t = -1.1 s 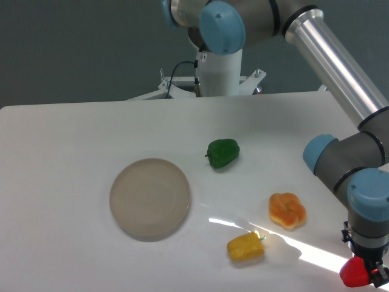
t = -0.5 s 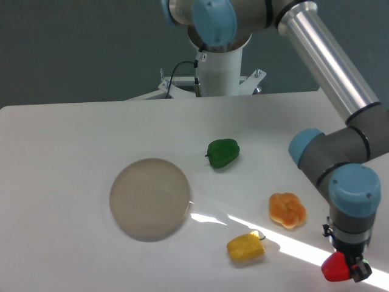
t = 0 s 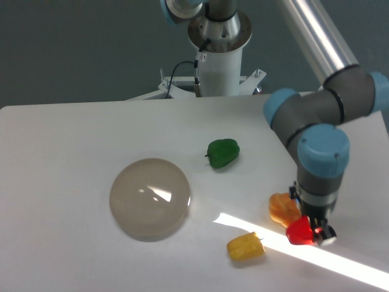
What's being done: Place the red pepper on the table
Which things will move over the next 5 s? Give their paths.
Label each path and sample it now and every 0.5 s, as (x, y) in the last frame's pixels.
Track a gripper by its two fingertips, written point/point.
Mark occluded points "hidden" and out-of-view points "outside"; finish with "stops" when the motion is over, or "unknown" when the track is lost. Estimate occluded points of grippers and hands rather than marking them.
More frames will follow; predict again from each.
red pepper: (302, 231) (311, 207) (320, 183) (323, 169) (320, 169) (317, 170) (314, 172) stops
gripper: (311, 232)/(302, 215) (304, 194)/(297, 177) (336, 181)/(331, 164) (332, 176)/(331, 159) (328, 176)/(327, 159) (325, 178)/(324, 161) (323, 178)/(322, 162) (322, 180)/(320, 163) (323, 182)/(322, 164) (323, 185)/(321, 161) (326, 187)/(324, 156)

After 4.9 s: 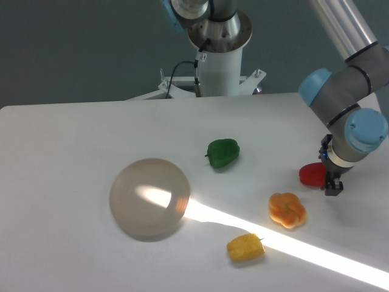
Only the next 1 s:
gripper: (325, 187)/(323, 158) (328, 192)/(323, 160) (311, 216)/(296, 182)

